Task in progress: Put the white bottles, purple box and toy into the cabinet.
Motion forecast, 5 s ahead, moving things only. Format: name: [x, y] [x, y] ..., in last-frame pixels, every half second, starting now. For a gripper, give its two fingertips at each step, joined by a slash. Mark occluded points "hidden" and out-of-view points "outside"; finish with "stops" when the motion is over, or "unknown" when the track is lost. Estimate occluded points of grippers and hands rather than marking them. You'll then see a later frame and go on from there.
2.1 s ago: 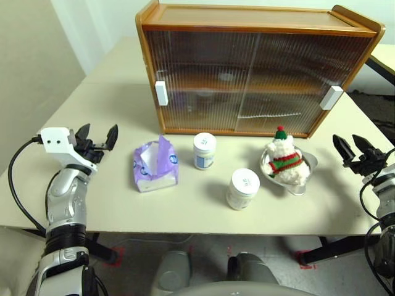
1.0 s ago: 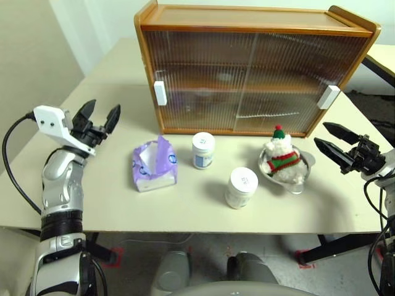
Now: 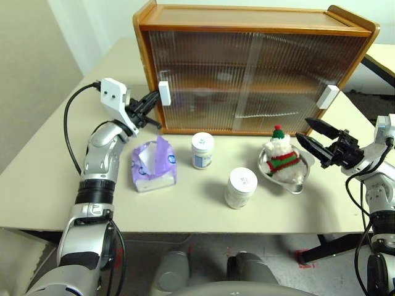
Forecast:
ribbed glass sliding door: [204, 81] [224, 82] [252, 83] [266, 82] [271, 81] [269, 80] [270, 80] [273, 80] [275, 80] [278, 80] [282, 80]
purple tissue pack: [154, 166] [154, 166] [154, 166] [152, 166] [147, 167] [146, 167] [146, 166] [148, 149] [149, 131] [156, 110] [181, 72]
white bottle with blue label: [202, 150] [202, 150] [202, 150] [200, 150] [195, 150] [193, 150] [194, 149] [196, 149] [197, 149] [199, 149] [202, 149]
white bottle with pale label: [241, 188] [241, 188] [241, 188] [238, 187] [235, 186] [233, 185] [233, 184] [235, 185] [236, 185] [238, 185] [240, 186]
left gripper: [157, 91]/[159, 92] [178, 86]/[180, 88] [207, 85]/[210, 87] [219, 81]/[222, 83] [220, 75]/[223, 77] [169, 113]/[171, 120] [133, 149]/[131, 154] [136, 137]/[135, 142] [138, 125]/[138, 131] [144, 108]/[146, 114] [169, 72]/[171, 78]
right gripper: [296, 134]/[305, 118] [295, 130]/[304, 114] [294, 129]/[303, 112] [292, 127]/[301, 110] [291, 126]/[299, 109] [285, 128]/[293, 112] [280, 131]/[288, 116] [282, 131]/[289, 115] [283, 131]/[290, 115] [284, 132]/[290, 115] [282, 135]/[288, 118]

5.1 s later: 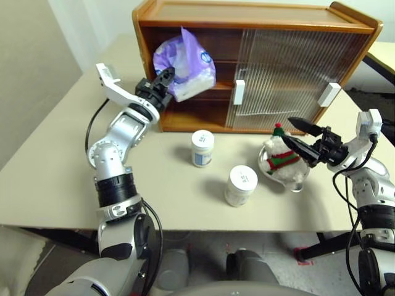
ribbed glass sliding door: [283, 80] [280, 80] [281, 80] [282, 81] [279, 80] [277, 79] [275, 78] [273, 79] [272, 80] stops
purple tissue pack: [185, 67] [192, 62] [199, 68] [200, 67] [195, 65] [187, 60] [180, 60] [179, 61] [179, 62] stops
left gripper: [173, 67]/[175, 73] [180, 54]/[183, 60] [186, 60]/[191, 66] [189, 84]/[192, 89] [194, 78]/[197, 80] [190, 71]/[193, 73] [183, 82]/[189, 87] [168, 122]/[185, 135] [176, 130]/[193, 148] [177, 130]/[193, 148] [172, 130]/[190, 147]
right gripper: [281, 136]/[288, 118] [280, 135]/[287, 117] [278, 134]/[285, 117] [276, 134]/[283, 116] [274, 138]/[281, 120] [273, 141]/[280, 123] [274, 138]/[280, 120] [273, 135]/[276, 116] stops

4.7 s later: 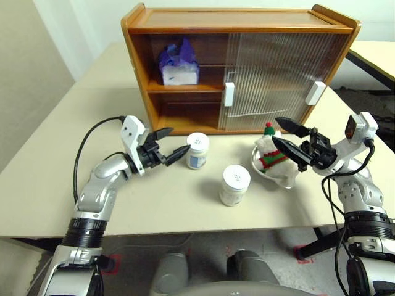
purple tissue pack: [179, 65] [178, 65] [177, 65] [177, 65] [173, 62] [176, 62] [174, 62] [176, 62] [175, 61] [175, 61] [169, 60]
white bottle with blue label: [197, 151] [196, 152] [198, 154] [195, 152] [192, 153] [194, 153] [193, 153] [192, 148] [189, 119] [191, 109] [197, 107]
left gripper: [173, 128]/[191, 145] [172, 131]/[189, 148] [177, 134]/[193, 152] [169, 132]/[187, 148] [173, 131]/[191, 147] [178, 146]/[194, 163] [187, 152]/[203, 168] [188, 149]/[202, 162] [184, 123]/[200, 130] [184, 115]/[200, 121] [190, 113]/[205, 118]
right gripper: [272, 137]/[275, 118] [272, 138]/[275, 119] [272, 139]/[275, 120] [270, 139]/[273, 121] [268, 142]/[273, 123] [268, 142]/[273, 123] [267, 142]/[271, 123] [266, 143]/[269, 124] stops

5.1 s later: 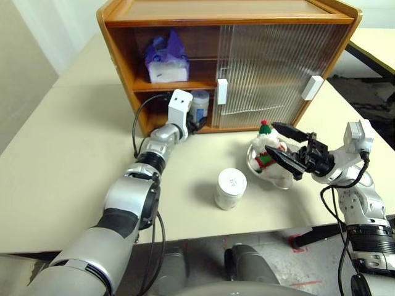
purple tissue pack: [167, 60] [164, 60] [163, 61] [163, 61] [163, 61] [165, 61] [168, 61] [173, 61] [177, 61] [171, 61] [170, 61]
white bottle with blue label: [199, 107] [179, 106] [177, 106] [177, 107] [178, 108] [180, 108] [180, 107] [185, 106] [191, 105] [188, 105] [185, 106]
left gripper: [191, 112]/[207, 118] [172, 112]/[188, 116] [169, 111]/[187, 115] [166, 110]/[188, 115] [165, 110]/[190, 114] [160, 111]/[185, 115] [165, 111]/[175, 113] [167, 105]/[170, 107] [180, 99]/[183, 101] [180, 98]/[183, 101] [176, 105]/[179, 109]
right gripper: [265, 146]/[272, 123] [263, 147]/[270, 125] [263, 148]/[269, 126] [262, 148]/[268, 126] [261, 148]/[266, 126] [258, 148]/[264, 127] stops

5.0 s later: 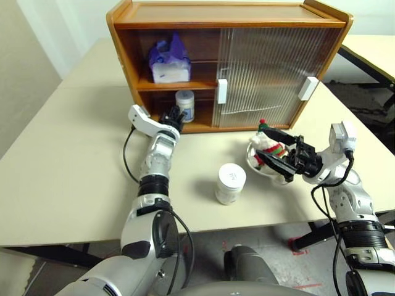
ribbed glass sliding door: [263, 78] [264, 78] [265, 78] [263, 78] [261, 77] [257, 77] [257, 77] [257, 78] [257, 78] [256, 78] [252, 77]
purple tissue pack: [170, 61] [171, 61] [173, 61] [170, 61] [167, 61] [164, 62] [164, 62] [164, 62] [164, 62] [163, 63] [159, 63]
white bottle with blue label: [185, 106] [186, 106] [189, 105] [196, 105] [196, 104] [196, 103] [197, 104] [197, 104] [197, 104] [196, 104] [193, 104]
white bottle with pale label: [231, 184] [231, 184] [232, 184] [231, 184] [229, 184] [227, 183] [227, 183] [227, 184] [227, 183] [226, 178] [208, 161]
left gripper: [176, 105]/[179, 109] [172, 107]/[175, 110] [179, 105]/[182, 108] [187, 107]/[190, 110] [186, 116]/[192, 123] [184, 127]/[193, 138] [192, 146]/[202, 169] [210, 168]/[212, 198] [224, 173]/[222, 202] [226, 176]/[226, 198] [208, 162]/[212, 179]
right gripper: [256, 150]/[262, 128] [257, 150]/[262, 129] [259, 151]/[264, 129] [259, 152]/[265, 129] [263, 151]/[268, 129] [268, 151]/[273, 128] [272, 149]/[277, 127] [269, 152]/[273, 130] [268, 153]/[272, 130] [268, 152]/[272, 130] [267, 150]/[272, 127]

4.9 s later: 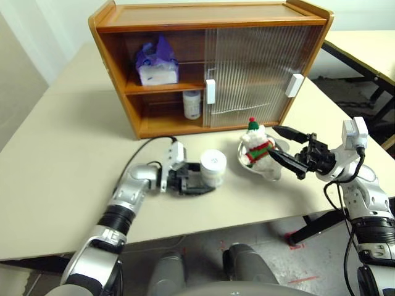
ribbed glass sliding door: [250, 77] [258, 78] [264, 78] [264, 78] [264, 78] [264, 78] [264, 78] [260, 78] [254, 76] [244, 76] [223, 78]
purple tissue pack: [157, 64] [165, 62] [171, 61] [171, 61] [170, 61] [170, 61] [171, 61] [167, 63] [161, 63] [156, 64] [154, 65]
white bottle with blue label: [192, 104] [198, 104] [203, 103] [203, 103] [202, 103] [202, 103] [203, 103] [199, 104] [194, 104] [191, 104] [188, 105]
white bottle with pale label: [213, 169] [189, 129] [179, 112] [179, 109] [179, 109] [180, 108] [181, 108] [178, 109] [173, 109] [168, 109] [166, 110]
left gripper: [214, 169]/[215, 188] [185, 132]/[197, 143] [173, 116]/[189, 122] [172, 114]/[188, 119] [169, 114]/[190, 119] [167, 117]/[191, 122] [199, 113]/[211, 118] [239, 99]/[243, 102] [229, 87]/[231, 89] [215, 86]/[217, 88] [192, 88]/[195, 90]
right gripper: [267, 150]/[272, 127] [266, 149]/[270, 127] [262, 152]/[266, 129] [261, 152]/[266, 129] [262, 154]/[268, 131] [263, 155]/[268, 132] [263, 154]/[268, 133] [262, 155]/[268, 133] [262, 155]/[268, 133] [260, 154]/[265, 131] [260, 153]/[264, 130]

